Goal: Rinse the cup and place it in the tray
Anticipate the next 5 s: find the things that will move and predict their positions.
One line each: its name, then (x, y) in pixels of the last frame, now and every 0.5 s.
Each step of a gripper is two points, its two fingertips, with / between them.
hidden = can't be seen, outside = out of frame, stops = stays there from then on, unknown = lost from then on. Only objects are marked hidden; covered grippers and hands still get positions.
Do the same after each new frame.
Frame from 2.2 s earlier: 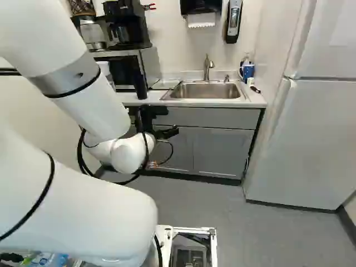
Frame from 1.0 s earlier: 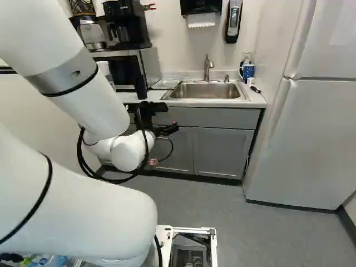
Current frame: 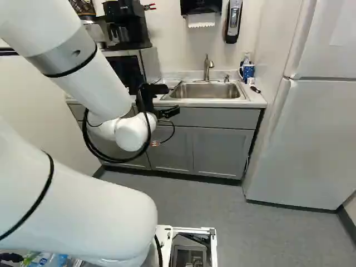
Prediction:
black robot gripper: (146, 108)/(179, 109) (146, 100)/(179, 101) (146, 93)/(180, 94) (146, 87)/(180, 88) (146, 82)/(180, 84) (145, 78)/(180, 79) (146, 75)/(181, 76) (147, 71)/(182, 72) (148, 65)/(184, 67) (149, 60)/(185, 61) (150, 58)/(186, 59)

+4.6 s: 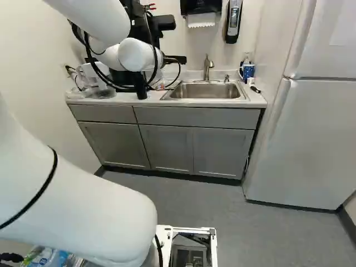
dark blue tumbler cup: (140, 87) (140, 87) (133, 88) (126, 92) (120, 95) (114, 97) (109, 99) (106, 100) (102, 101) stops
metal faucet lever: (207, 57) (207, 57) (204, 58) (203, 59) (205, 60) (207, 61) (205, 62) (202, 62) stops
black robot gripper: (150, 58)/(185, 60) (150, 57)/(186, 58) (150, 57)/(186, 58) (150, 57)/(186, 58) (150, 57)/(186, 58) (150, 57)/(186, 58) (151, 57)/(186, 58) (152, 57)/(187, 58) (155, 57)/(189, 58) (161, 57)/(192, 58) (167, 58)/(196, 59)

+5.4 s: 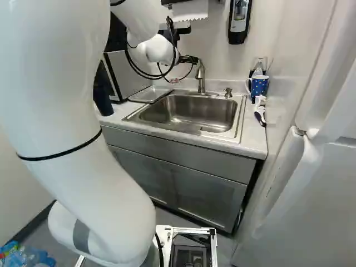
black robot gripper: (171, 59)/(198, 60) (176, 60)/(201, 61) (178, 59)/(202, 61) (178, 59)/(202, 60) (178, 58)/(202, 58) (179, 56)/(202, 57) (171, 57)/(196, 57) (163, 60)/(190, 62) (162, 66)/(190, 69) (163, 74)/(193, 76) (164, 81)/(195, 84)

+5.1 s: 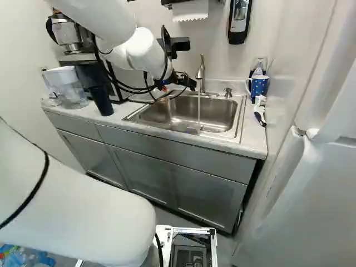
black robot gripper: (165, 82)/(195, 86) (166, 83)/(197, 86) (162, 83)/(194, 86) (155, 83)/(186, 86) (145, 83)/(176, 86) (136, 83)/(166, 86) (126, 83)/(156, 86) (117, 84)/(146, 87) (108, 84)/(137, 87) (98, 84)/(127, 87) (90, 84)/(118, 87)

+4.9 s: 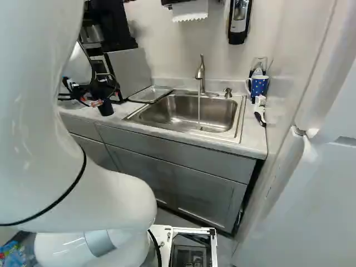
black robot gripper: (91, 85)/(118, 87) (87, 84)/(114, 86) (87, 84)/(114, 86) (87, 85)/(114, 87) (87, 86)/(115, 88) (88, 89)/(115, 90) (89, 92)/(116, 93) (90, 95)/(117, 97) (92, 96)/(115, 97) (93, 96)/(113, 97) (92, 96)/(111, 97)

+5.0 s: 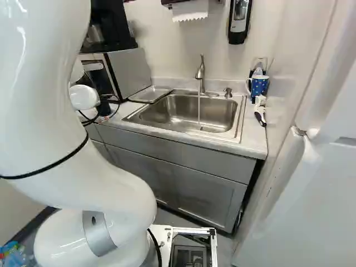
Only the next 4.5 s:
dark blue tumbler cup: (101, 101) (106, 93) (115, 87) (124, 84) (134, 82) (144, 81) (153, 81) (161, 82) (167, 88) (172, 95)
black robot gripper: (92, 96)/(111, 97) (97, 89)/(117, 90) (106, 83)/(125, 83) (115, 80)/(134, 81) (124, 78)/(143, 79) (134, 77)/(153, 78) (143, 77)/(163, 78) (152, 78)/(171, 80) (157, 84)/(176, 85) (162, 91)/(180, 92)

